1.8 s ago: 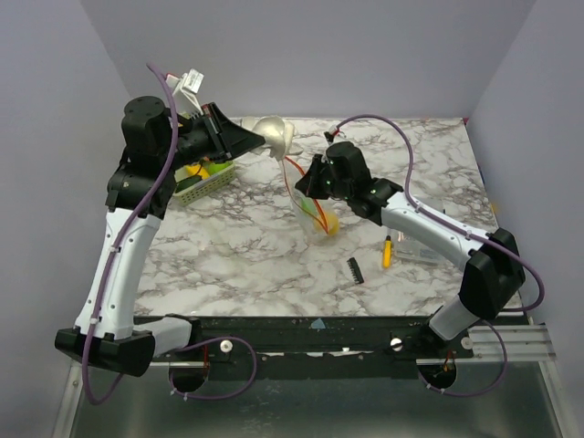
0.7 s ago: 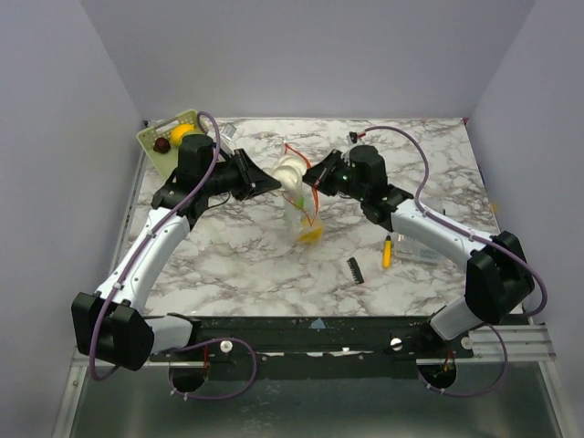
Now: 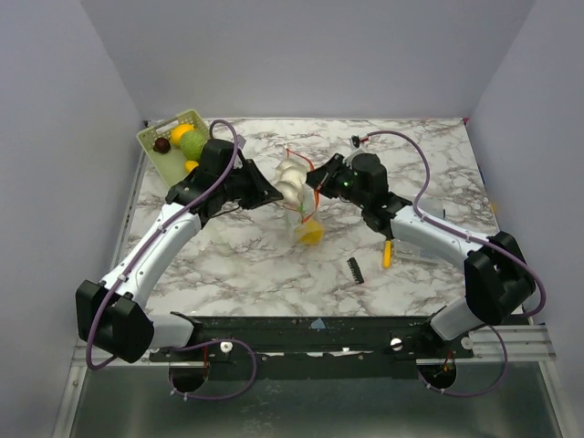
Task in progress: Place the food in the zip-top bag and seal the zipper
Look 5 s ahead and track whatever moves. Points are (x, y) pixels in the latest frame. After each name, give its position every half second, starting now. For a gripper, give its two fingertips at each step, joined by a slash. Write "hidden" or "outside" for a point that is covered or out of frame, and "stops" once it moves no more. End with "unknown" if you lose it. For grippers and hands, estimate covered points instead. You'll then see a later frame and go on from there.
clear zip-top bag with red zipper: (302, 197) (298, 196) (297, 189) (293, 195) (292, 195) (293, 196) (298, 192) (309, 195) (315, 196) (323, 201) (325, 202)
white mushroom cluster: (290, 183) (282, 182) (281, 179) (280, 194) (287, 201) (290, 207) (298, 201) (308, 200) (312, 199) (320, 207) (321, 209)
round yellow fruit: (309, 232) (310, 227) (314, 214) (312, 216) (310, 213) (311, 212) (299, 224) (320, 230) (331, 226) (344, 218) (347, 216)
green leafy vegetable: (304, 205) (298, 202) (299, 197) (290, 189) (287, 191) (284, 190) (291, 183) hidden (310, 183) (308, 190) (308, 192)
robot's left gripper: (279, 197)/(282, 196) (272, 198)/(274, 196) (274, 194)/(277, 193) (269, 205)/(271, 204) (270, 191)/(295, 184) (260, 203)/(277, 198) (283, 189)/(283, 189) (288, 190)/(288, 190) (289, 185)/(290, 185) (250, 178)/(273, 168) (193, 170)/(216, 155)
robot's right gripper: (300, 177)/(300, 177) (294, 173)/(294, 173) (293, 169)/(293, 169) (284, 172)/(284, 172) (286, 170)/(286, 170) (287, 172)/(287, 172) (296, 168)/(296, 168) (310, 171)/(310, 171) (319, 166)/(319, 166) (322, 171)/(322, 171) (322, 172)/(322, 172)

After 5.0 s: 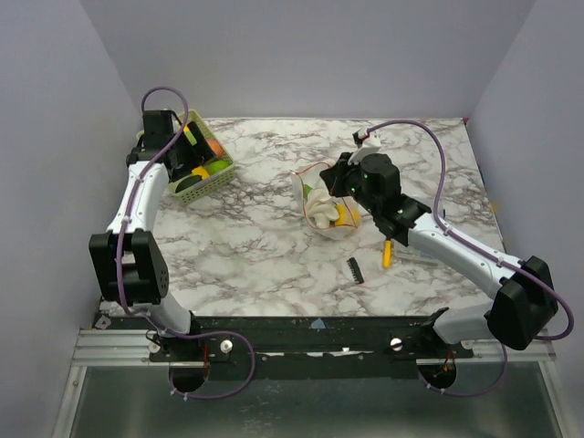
red-orange peach: (212, 150) (212, 150) (212, 150) (208, 144) (236, 158) (286, 182) (318, 206) (327, 223) stops
robot's left gripper: (192, 170)/(215, 155) (189, 162)/(209, 144) (203, 160)/(215, 146) (203, 155)/(211, 146) (218, 160)/(229, 153) (277, 186)/(287, 187) (306, 208)/(317, 209) (305, 209)/(324, 210) (294, 198)/(317, 200) (196, 175)/(224, 165) (178, 173)/(201, 162)

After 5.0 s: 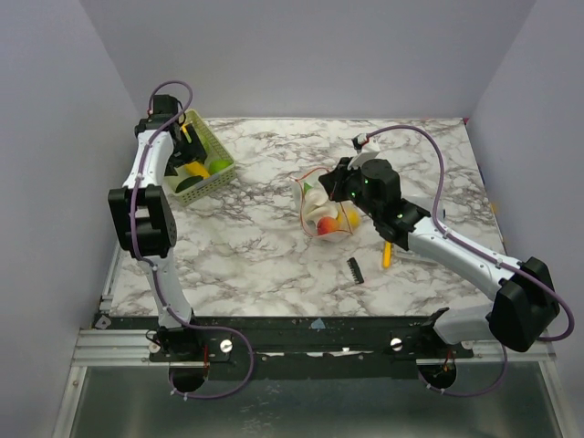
long yellow squash: (197, 170) (198, 171) (198, 181) (193, 167) (213, 164) (266, 179) (306, 195) (312, 222) stops
dark green avocado: (189, 183) (190, 185) (190, 194) (189, 199) (191, 200) hidden (195, 201) (195, 202) (195, 202) hidden hidden
bright green lime: (218, 168) (219, 169) (221, 176) (221, 182) (223, 183) hidden (224, 183) (224, 183) (224, 183) hidden (224, 183)
light green plastic basket: (186, 156) (186, 157) (188, 165) (191, 172) stops
pale green cabbage: (194, 145) (195, 146) (197, 154) (200, 162) (189, 174) (182, 179) stops
orange-yellow lemon: (182, 134) (182, 134) (183, 140) (185, 148) hidden (183, 152) stops
robot's left gripper: (178, 173)/(201, 162) (188, 176)/(207, 164) (194, 186)/(204, 180) (183, 168)/(194, 162) (195, 168)/(206, 162) (268, 183)/(279, 183) (307, 200)/(317, 202) (307, 200)/(329, 202) (293, 194)/(318, 197) (228, 187)/(256, 181) (186, 209)/(208, 191)

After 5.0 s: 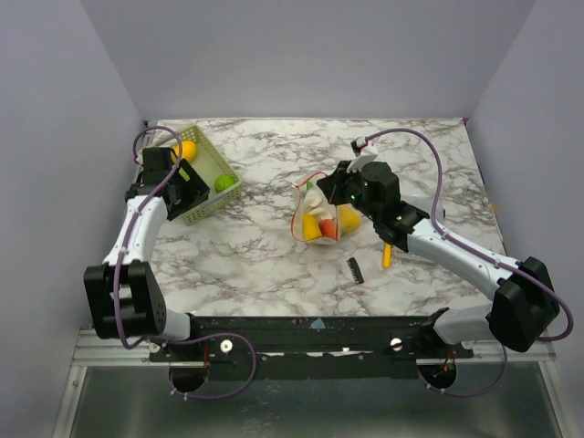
dark green avocado: hidden hidden (194, 202) (195, 201) (196, 200) (198, 199) (211, 178) (266, 187) (307, 209) (310, 225) (308, 233)
robot's left gripper: (186, 208)/(208, 190) (178, 207)/(198, 189) (178, 206)/(198, 190) (181, 210)/(205, 199) (188, 211)/(216, 202) (195, 211)/(211, 206) (188, 185)/(207, 180) (256, 190)/(273, 193) (299, 221)/(313, 227) (297, 215)/(320, 224) (265, 195)/(290, 200)

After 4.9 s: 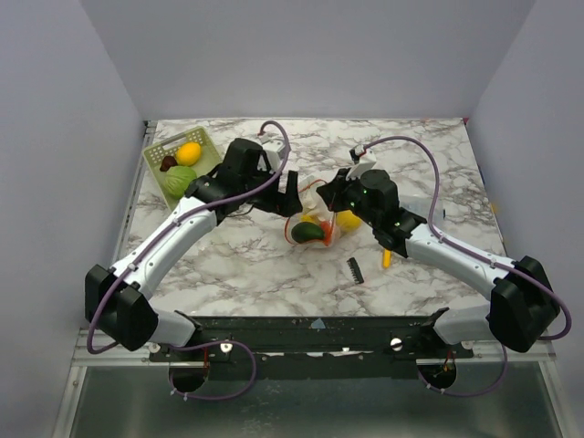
dark green avocado: (308, 233) (308, 233) (309, 233) (310, 234) (310, 234) (310, 234) (310, 234) (310, 234) (314, 235) (319, 236) (322, 237)
bright green lime: hidden hidden (224, 189) (223, 189) (221, 189) (215, 182) (249, 184) (297, 206) (312, 214) (320, 214) (331, 212)
robot's left gripper: (278, 200)/(301, 208) (217, 189)/(243, 180) (202, 192)/(222, 176) (212, 198)/(228, 184) (218, 195)/(228, 186) (208, 188)/(220, 179) (227, 178)/(239, 172) (292, 210)/(303, 214) (301, 212)/(313, 215) (297, 207)/(318, 210) (287, 217)/(303, 220)

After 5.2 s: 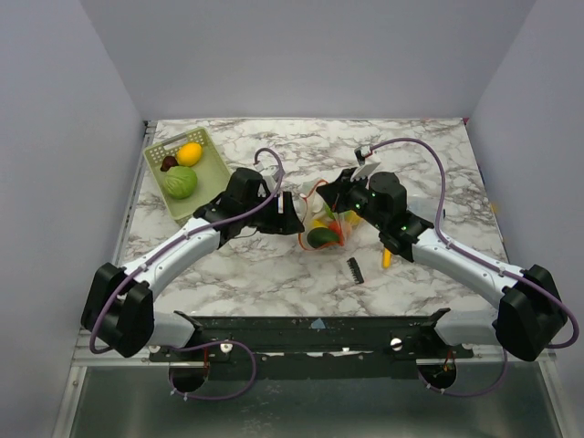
red-orange peach: (332, 232) (332, 232) (332, 232) hidden (316, 240) (321, 236) (326, 232) stops
long yellow squash: (318, 229) (318, 229) (318, 229) (321, 219) (300, 224) (306, 221) (312, 217) stops
dark green avocado: (323, 237) (323, 237) (323, 237) (333, 226) (328, 224) (330, 226) stops
round yellow fruit: (351, 215) (351, 215) (351, 215) (352, 214) hidden hidden (339, 235) stops
robot's left gripper: (288, 226)/(304, 228) (305, 221)/(306, 221) (297, 223)/(310, 225) (311, 215)/(311, 215) (313, 203)/(313, 203) (308, 196)/(308, 196) (273, 188)/(293, 187) (206, 162)/(232, 150) (174, 154)/(192, 135) (172, 156)/(183, 134) (181, 156)/(188, 133)
robot's right gripper: (317, 188)/(317, 188) (317, 188)/(317, 188) (317, 188)/(317, 188) (320, 186)/(320, 186) (333, 180)/(333, 180) (337, 180)/(337, 180) (333, 183)/(333, 183) stops

